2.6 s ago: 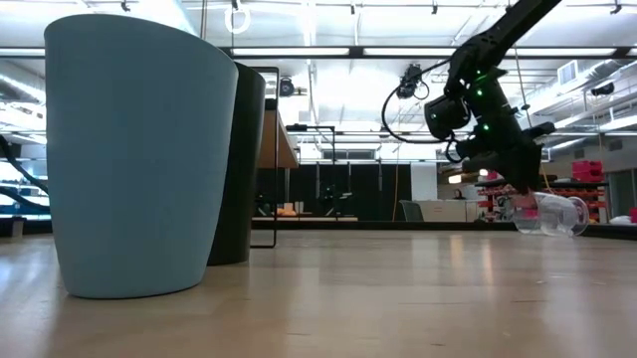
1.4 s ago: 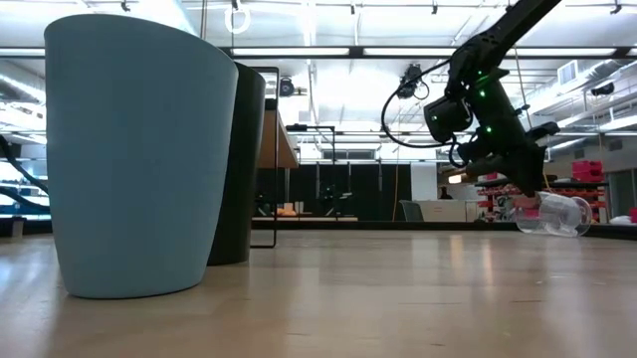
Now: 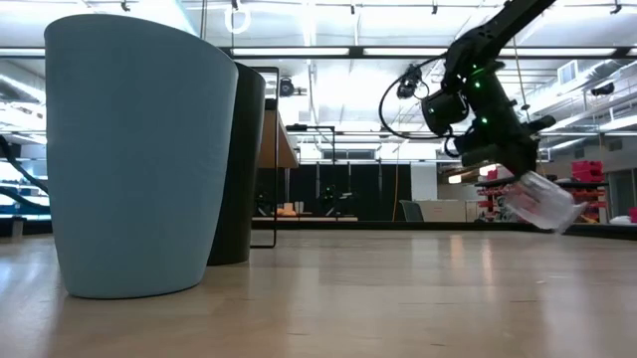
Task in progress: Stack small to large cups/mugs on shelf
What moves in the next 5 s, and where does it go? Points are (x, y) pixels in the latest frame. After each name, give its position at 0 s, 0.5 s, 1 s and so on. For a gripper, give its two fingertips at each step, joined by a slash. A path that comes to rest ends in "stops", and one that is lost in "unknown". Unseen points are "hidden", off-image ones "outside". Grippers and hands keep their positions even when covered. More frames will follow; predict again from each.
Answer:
clear glass mug: (544, 202) (470, 177) (426, 141) (418, 91) (418, 53) (375, 44) (242, 73) (149, 91) (174, 107) (199, 123) (210, 130)
blue-grey cup: (139, 156) (139, 156) (139, 156) (139, 156) (139, 156) (139, 156) (139, 156) (130, 156) (106, 157) (81, 157) (63, 159)
right gripper: (522, 182)/(532, 179) (463, 152)/(473, 150) (429, 119)/(437, 117) (422, 89)/(432, 87) outside outside outside (225, 49)/(248, 45) (226, 73)/(247, 71) (228, 96)/(245, 97) (228, 104)/(244, 107)

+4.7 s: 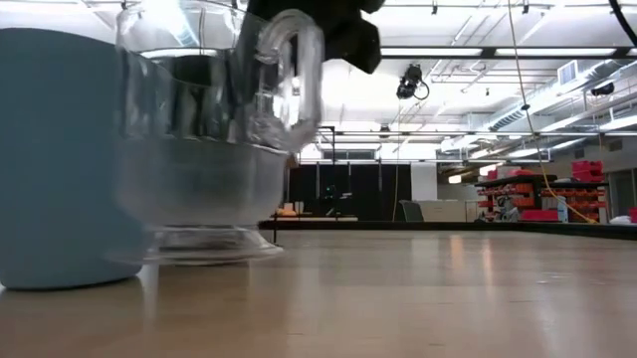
clear glass mug: (209, 129) (210, 131) (215, 146) (222, 168) (228, 179) stops
blue-grey cup: (72, 157) (57, 161) (52, 162) stops
right gripper: (229, 105)/(245, 107) (228, 103)/(243, 106) (232, 110)/(248, 111) (240, 123)/(255, 122) (243, 136)/(257, 135) (222, 119)/(252, 121) outside outside outside outside outside

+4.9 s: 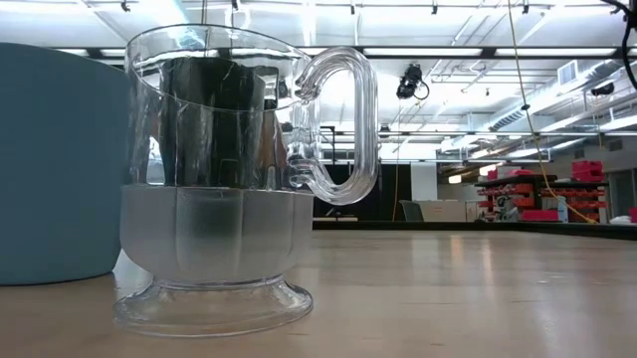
black cup: (212, 162) (212, 162) (212, 162) (212, 162) (212, 162) (212, 162) (212, 162) (216, 162) (221, 155) (219, 138) (260, 68)
left gripper: outside (192, 12)/(212, 2) (190, 36)/(211, 27) (193, 41)/(213, 32) (188, 39)/(208, 30) (176, 62)/(198, 53) (171, 108)/(193, 101) (176, 121)/(192, 117) (181, 115)/(191, 112) (180, 98)/(190, 95) outside

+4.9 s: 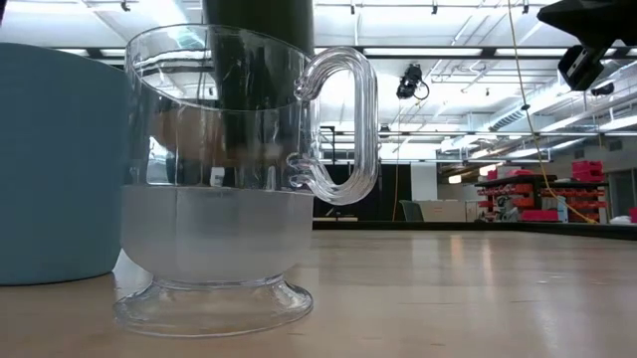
black cup: (260, 68) hidden (302, 20) (279, 39) (254, 60) (228, 82) (227, 88) (233, 99) (237, 101) stops
left gripper: outside outside outside outside outside (209, 77)/(215, 76) (211, 80)/(217, 79) (214, 90)/(220, 89) (217, 93)/(222, 92) stops

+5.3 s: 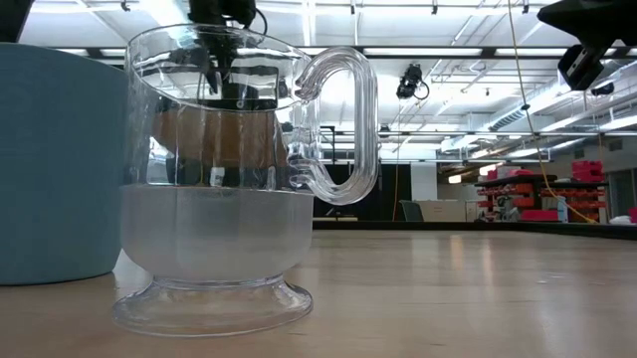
blue-grey cup: (52, 162) (52, 162) (52, 162) (52, 162) (52, 162) (52, 162) (52, 162) (52, 162) (52, 162) (54, 143) hidden
left gripper: (214, 93)/(226, 91) (196, 50)/(214, 46) outside outside outside (6, 61)/(42, 65) (11, 108)/(50, 111) (17, 126)/(49, 129) (28, 134)/(44, 136) (30, 115)/(44, 117) outside

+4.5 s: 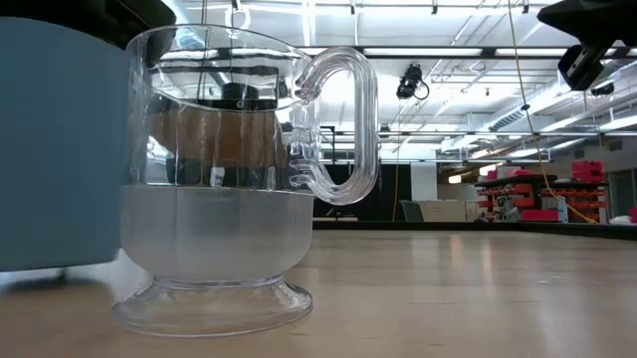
blue-grey cup: (54, 143) hidden hidden hidden (233, 45) (217, 72) (221, 80) (223, 87) (226, 94) stops
left gripper: (30, 115)/(44, 117) outside outside outside (208, 36)/(215, 34) (195, 61)/(202, 59) (200, 69)/(207, 67) (200, 76)/(207, 75) (201, 83)/(208, 82) stops

